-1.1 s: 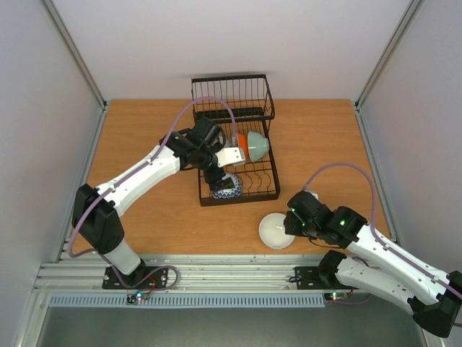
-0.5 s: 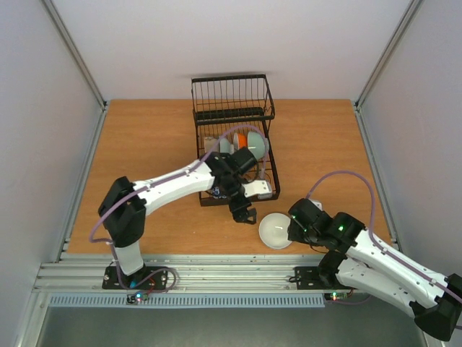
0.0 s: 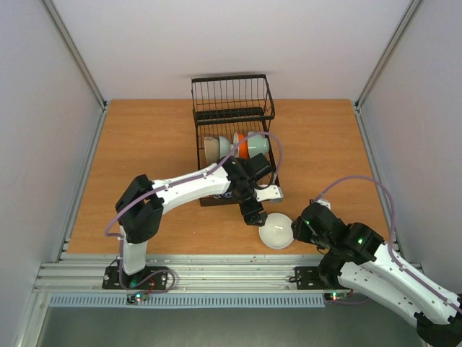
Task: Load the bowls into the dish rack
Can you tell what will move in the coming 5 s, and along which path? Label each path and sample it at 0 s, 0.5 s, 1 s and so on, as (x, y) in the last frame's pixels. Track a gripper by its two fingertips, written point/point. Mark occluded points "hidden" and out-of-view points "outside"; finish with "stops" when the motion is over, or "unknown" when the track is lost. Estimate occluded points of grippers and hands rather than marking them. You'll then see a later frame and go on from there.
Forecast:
white bowl: (276, 231) (275, 231) (274, 231) (267, 231) (263, 211) (237, 182) (231, 180) (232, 179) (233, 179) (239, 176) (248, 167)
robot's left gripper: (259, 204)/(264, 225) (265, 204)/(270, 223) (265, 212)/(270, 226) (267, 218)/(267, 219) (266, 203)/(266, 204) (233, 164)/(234, 164) (227, 167)/(227, 167) (229, 167)/(229, 167) (230, 166)/(230, 166) (227, 161)/(232, 172) (212, 147)/(222, 160)
robot's right gripper: (293, 222)/(305, 221) (297, 221)/(306, 220) (297, 220)/(306, 219) (295, 219)/(304, 218) (281, 218)/(299, 213) (269, 203)/(289, 195) (244, 192)/(262, 178) (234, 190)/(251, 175) (234, 185)/(249, 174) (238, 187)/(254, 175) (240, 172)/(260, 159)

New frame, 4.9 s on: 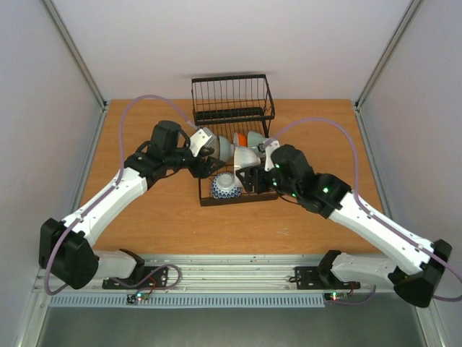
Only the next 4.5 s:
white bowl: (247, 165) (250, 175) (251, 179) (253, 181) stops
robot's left gripper: (215, 150)/(225, 163) (205, 142)/(218, 156) (205, 142)/(217, 156) (205, 142)/(217, 156) (202, 140)/(215, 154) (202, 140)/(215, 154) (202, 140)/(215, 154) (202, 140)/(215, 154) (204, 141)/(217, 155) (196, 138)/(210, 151)
robot's right gripper: (239, 172)/(259, 159) (249, 177)/(266, 162) (249, 177)/(263, 161) (250, 182)/(263, 165) (248, 182)/(260, 166) (248, 183)/(259, 166) (247, 184)/(259, 166) (241, 187)/(255, 167) (238, 185)/(255, 165) (243, 172)/(265, 152)

